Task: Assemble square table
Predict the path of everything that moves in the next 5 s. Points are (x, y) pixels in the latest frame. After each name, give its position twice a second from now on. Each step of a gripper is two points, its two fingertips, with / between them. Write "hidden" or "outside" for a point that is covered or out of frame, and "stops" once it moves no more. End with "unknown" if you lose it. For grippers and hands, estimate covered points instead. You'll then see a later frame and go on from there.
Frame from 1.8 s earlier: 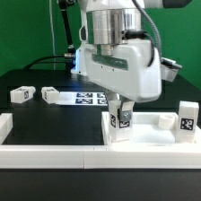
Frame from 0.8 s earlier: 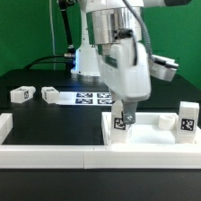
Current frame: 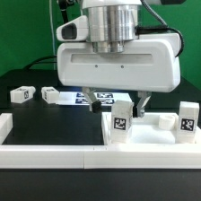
gripper: (99, 113)/(134, 116) (103, 114)/(124, 116) (108, 113)/(120, 116) (118, 113)/(116, 118) (118, 111)/(116, 120) (110, 110)/(127, 121) (106, 116)/(141, 123) (113, 117)/(138, 121) (119, 117)/(131, 121) (120, 117)/(123, 121) (125, 117)/(121, 122)

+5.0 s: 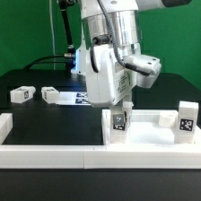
gripper: (125, 117)/(121, 122) (124, 117)/(119, 122) (140, 92)/(134, 100) (142, 93)/(137, 101) (140, 91)/(138, 97) (137, 94)/(137, 100) (131, 98)/(140, 107) (133, 98)/(142, 110) (129, 108)/(136, 119) (136, 111)/(144, 122) (134, 116)/(141, 126)

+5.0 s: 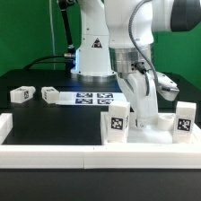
white square tabletop: (144, 133) (144, 133) (144, 133) (142, 131) (134, 129) (123, 125) (115, 120) (113, 118) (112, 118) (115, 121) (120, 123)
white table leg: (119, 122) (121, 123) (121, 123) (121, 123) (124, 122) (133, 117) (144, 111) (146, 105) (146, 101) (145, 100) (144, 100)
white table leg: (184, 123) (186, 123) (186, 122) (184, 121) (176, 115) (161, 105) (143, 95) (117, 94) (98, 94) (95, 96) (94, 98)
gripper: (134, 116)/(141, 126) (136, 120)/(137, 122) (136, 120)/(137, 122) (136, 120)/(136, 121) (111, 116)/(113, 117) (100, 116)/(102, 117) (80, 117)/(82, 117) (76, 120)/(79, 120) (84, 122)/(87, 122) (96, 124)/(98, 123) (123, 133)/(122, 132)

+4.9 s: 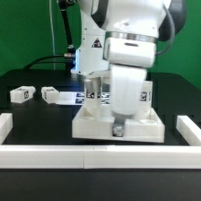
white square tabletop: (118, 122) (127, 125) (140, 128) (146, 131) stops
white table leg: (144, 100) hidden hidden hidden hidden hidden hidden (166, 104) stops
white table leg: (93, 98) (99, 99) (109, 102) (114, 103) stops
gripper: (113, 130)/(113, 129) (124, 131)/(124, 131) (153, 144)/(152, 143) (156, 144)/(153, 140) (157, 148)/(150, 137) (156, 148)/(149, 137) (125, 101)/(125, 93) (118, 96)/(128, 92) (72, 76)/(96, 74) (72, 78)/(99, 76) (61, 86)/(86, 82)

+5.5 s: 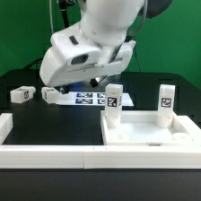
white table leg: (50, 95) (50, 95) (50, 95) (50, 95) (50, 95) (51, 95) (52, 95) (55, 84) (62, 70) (70, 61) (100, 49)
gripper: (67, 91)/(91, 85) (56, 89)/(79, 84) (52, 90)/(74, 85) (46, 89)/(68, 84) (40, 93)/(63, 89) (42, 94)/(61, 91) (46, 93)/(56, 92) (47, 93)/(57, 91) (52, 73)/(62, 71) (67, 56)/(78, 55) (72, 45)/(84, 45)

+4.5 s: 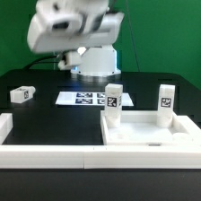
white table leg: (70, 61) (100, 49) (131, 37) (138, 40) (153, 45) (170, 51) (166, 58) (166, 67) (180, 84) (187, 95) (186, 104)
gripper: (67, 56)/(78, 55) (72, 45)/(84, 45) (121, 34)/(135, 33) (123, 32)/(137, 32) (148, 49)/(163, 49) (162, 47)/(178, 47) (156, 59)/(172, 58) (155, 65)/(172, 64) (171, 82)/(187, 81) (178, 90)/(194, 89) (179, 102)/(195, 101)

